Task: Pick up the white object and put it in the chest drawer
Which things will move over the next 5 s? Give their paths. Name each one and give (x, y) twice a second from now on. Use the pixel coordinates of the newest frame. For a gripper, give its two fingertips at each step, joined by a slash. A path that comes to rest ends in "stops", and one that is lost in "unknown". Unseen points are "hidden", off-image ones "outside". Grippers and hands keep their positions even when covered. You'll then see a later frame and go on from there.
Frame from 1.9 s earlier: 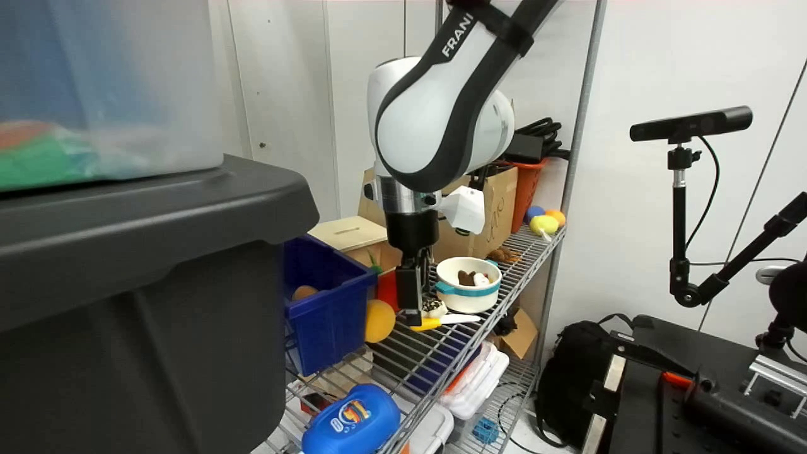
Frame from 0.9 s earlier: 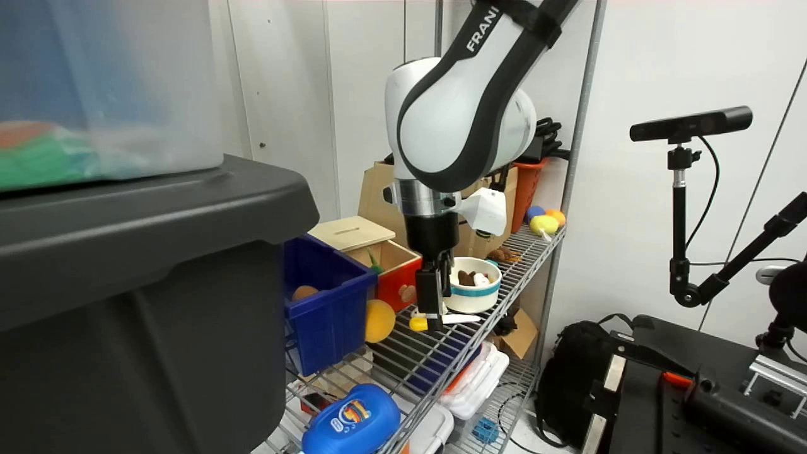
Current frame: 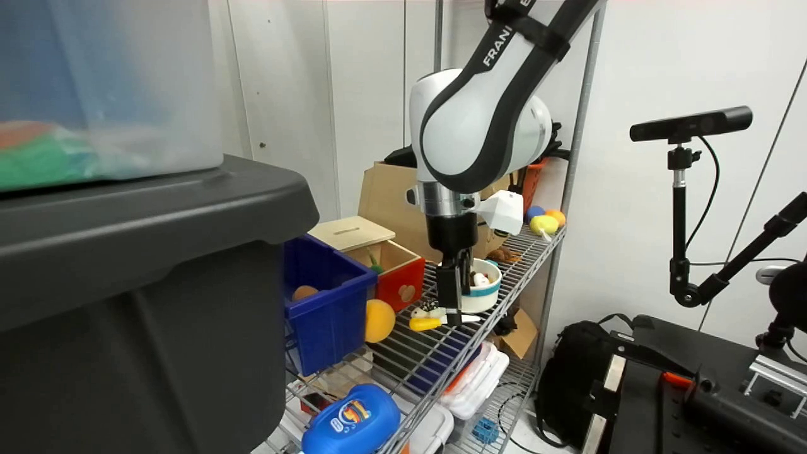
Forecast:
gripper: (463, 294)/(455, 323) (467, 297)/(459, 325) (461, 288)/(452, 316) (455, 282)/(446, 309) (448, 280)/(439, 306) (444, 278)/(434, 304) (439, 274)/(429, 300) (434, 274)/(424, 300) (430, 284)/(421, 311) (429, 287)/(421, 314) (429, 294)/(423, 314)

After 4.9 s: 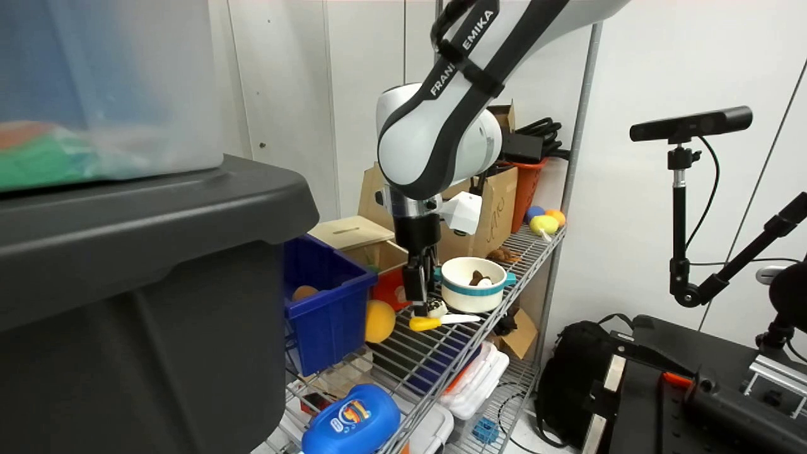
small white plush toy: (430, 310) (431, 311) (431, 311) (431, 312) (433, 313) (435, 315) (436, 319) (438, 322) (442, 318) (450, 305) (456, 282)
gripper: (429, 291)/(422, 314) (427, 302)/(425, 310) (426, 306)/(426, 306) (428, 301)/(425, 312) (434, 299)/(427, 325) (439, 302)/(432, 331) (440, 308)/(435, 329) (441, 314)/(440, 319) (446, 314)/(445, 315) (454, 300)/(453, 302) (462, 277)/(462, 279)

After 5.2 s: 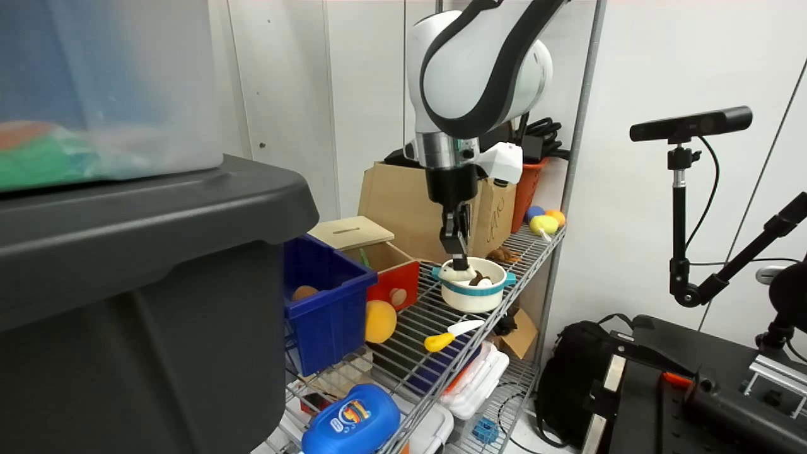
small white plush toy: (458, 271) (446, 247) (437, 223) (430, 207) (420, 203) (416, 202) (413, 203) (407, 205) (403, 205) stops
gripper: (461, 267)/(461, 268) (449, 241)/(449, 242) (440, 218)/(440, 220) (430, 197)/(429, 198) (420, 195)/(420, 196) (420, 198)/(419, 199) (417, 198)/(417, 199) (410, 199)/(409, 200) (408, 201)/(408, 202) stops

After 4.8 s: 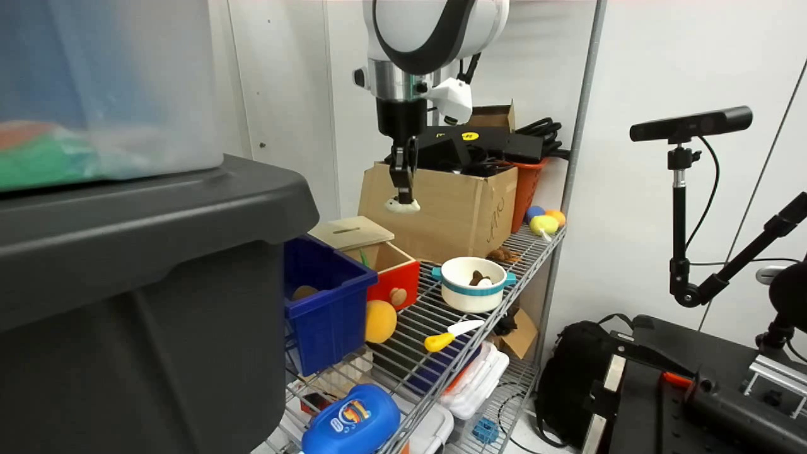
small white plush toy: (402, 204) (393, 208) (391, 227) (390, 248) (388, 269) stops
gripper: (406, 200)/(406, 201) (396, 203)/(396, 204) (392, 213)/(392, 214) (392, 217)/(392, 221) (395, 208)/(392, 226) (406, 199)/(399, 221) (430, 183)/(414, 205) (453, 178)/(431, 202) (445, 182)/(421, 211) (448, 179)/(422, 208) (477, 172)/(451, 200)

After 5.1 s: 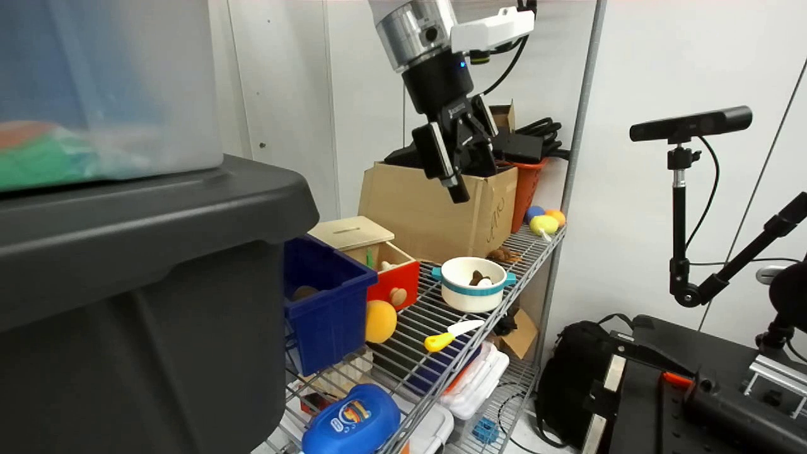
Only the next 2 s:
gripper: (489, 172)/(463, 200) (542, 181)/(518, 210) (584, 195)/(559, 224) (557, 179)/(532, 206) (516, 187)/(490, 208)

